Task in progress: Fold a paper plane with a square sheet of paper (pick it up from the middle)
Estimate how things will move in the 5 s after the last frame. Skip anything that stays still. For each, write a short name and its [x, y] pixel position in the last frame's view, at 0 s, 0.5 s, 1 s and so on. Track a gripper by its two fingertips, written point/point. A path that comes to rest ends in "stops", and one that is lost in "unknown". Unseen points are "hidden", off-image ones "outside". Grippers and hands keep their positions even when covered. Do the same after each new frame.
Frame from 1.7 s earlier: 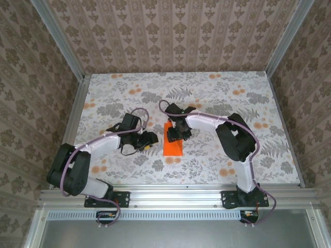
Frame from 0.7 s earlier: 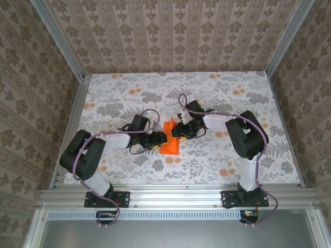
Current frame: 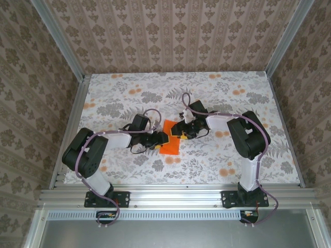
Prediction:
robot's left gripper: [163, 145]/[169, 141] [163, 144]/[164, 143] [162, 144]/[164, 143] [164, 140]/[168, 138] [167, 140]/[170, 137] [167, 139]/[169, 138] [167, 139]/[169, 137] [165, 140]/[169, 137] [162, 146]/[164, 144] [161, 148]/[163, 147] [161, 148]/[163, 147]
robot's right gripper: [171, 135]/[178, 138] [172, 136]/[178, 138] [172, 136]/[176, 137] [173, 136]/[177, 137] [172, 136]/[176, 137] [172, 135]/[176, 137] [172, 138]/[176, 140] [175, 141]/[175, 141] stops

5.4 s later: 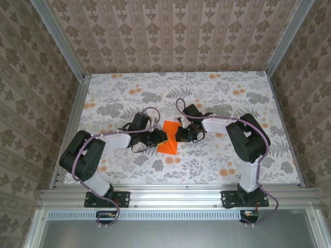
robot's right gripper: [176, 141]/[177, 141] [176, 141]/[177, 141] [176, 141]/[177, 141] [177, 141]/[178, 141] [177, 141]/[178, 141] [175, 140]/[178, 140] [174, 140]/[177, 140] [172, 149]/[173, 149] stops

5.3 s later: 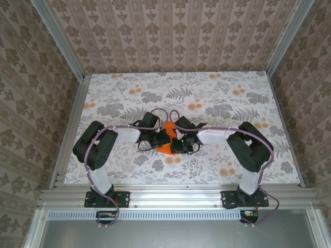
orange paper sheet: [169, 137] [169, 137] [169, 137] [169, 138] [169, 138] [164, 134] [164, 133] [165, 133] stops
robot's left gripper: [169, 143]/[170, 143] [169, 143]/[170, 143] [169, 143]/[170, 143] [167, 142]/[168, 141] [165, 140]/[166, 140] [159, 135]/[160, 135] [161, 136]/[162, 136] [161, 136]/[162, 136] [156, 134]/[157, 133] [153, 129]/[154, 128] [162, 136]/[163, 135]
robot's right gripper: [172, 153]/[174, 153] [175, 153]/[176, 153] [171, 152]/[172, 152] [172, 154]/[173, 154] [174, 156]/[175, 156] [176, 157]/[178, 157] [167, 141]/[168, 141] [170, 146]/[171, 146] [170, 147]/[172, 147] stops

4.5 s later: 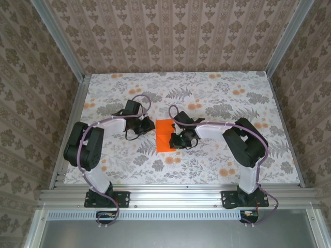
robot's left gripper: [152, 129]/[154, 129] [162, 136]/[163, 135] [161, 137]/[162, 137] [162, 137]/[162, 137] [162, 137]/[162, 137] [162, 137]/[163, 137] [159, 127]/[165, 124] [154, 138]/[159, 134] [158, 139]/[163, 135] [160, 142]/[165, 137] [160, 142]/[165, 138]
robot's right gripper: [172, 148]/[173, 148] [172, 148]/[173, 148] [172, 148]/[173, 149] [165, 142]/[166, 143] [167, 146]/[169, 146] [178, 157]/[179, 157] [172, 137]/[178, 137] [171, 138]/[174, 137] [173, 138]/[176, 138] [174, 138]/[176, 139] [172, 135]/[176, 135]

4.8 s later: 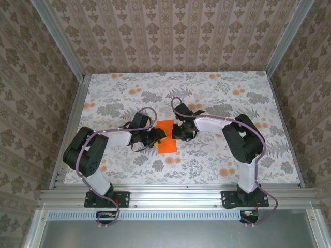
orange paper sheet: [166, 136] [166, 136] [166, 136] [166, 135] [164, 131] [164, 131] [163, 129] [153, 125] [148, 123] [159, 127] [168, 129]
robot's left gripper: [160, 142]/[165, 137] [160, 142]/[165, 138] [160, 142]/[165, 138] [157, 136]/[163, 131] [158, 133]/[163, 126] [162, 129]/[164, 126] [161, 127]/[161, 127] [144, 109]/[144, 109] [156, 121]/[156, 121] [169, 129]/[172, 131] [177, 128]/[184, 131]
robot's right gripper: [174, 138]/[176, 138] [170, 132]/[175, 132] [172, 137]/[175, 137] [172, 133]/[172, 133] [169, 124]/[169, 125] [169, 126]/[170, 126] [173, 121]/[182, 126] [195, 118]/[211, 123] [209, 121]/[226, 129] [219, 125]/[236, 135] [219, 127]/[235, 137]

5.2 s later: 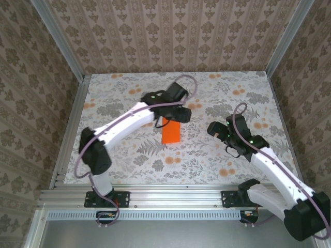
orange paper sheet: [171, 128] [171, 128] [171, 128] [170, 128] [169, 128] [169, 128] [169, 128] [170, 131] [172, 134] stops
robot's left gripper: [176, 115]/[186, 117] [151, 127]/[159, 124] [163, 122]/[167, 120] [162, 125]/[165, 124] [161, 125]/[164, 123] [161, 125]/[164, 123] [161, 125]/[164, 123] [161, 126]/[164, 124] [164, 125]/[169, 122] [164, 131]/[168, 129] [164, 130]/[168, 129]
robot's right gripper: [211, 128]/[227, 137] [181, 132]/[193, 137] [178, 132]/[189, 138] [175, 134]/[185, 140] [170, 136]/[180, 142] [166, 136]/[174, 142] [171, 139]/[175, 142] [175, 141]/[175, 141] [180, 148]/[180, 148] [179, 146]/[181, 148] [180, 145]/[180, 145]

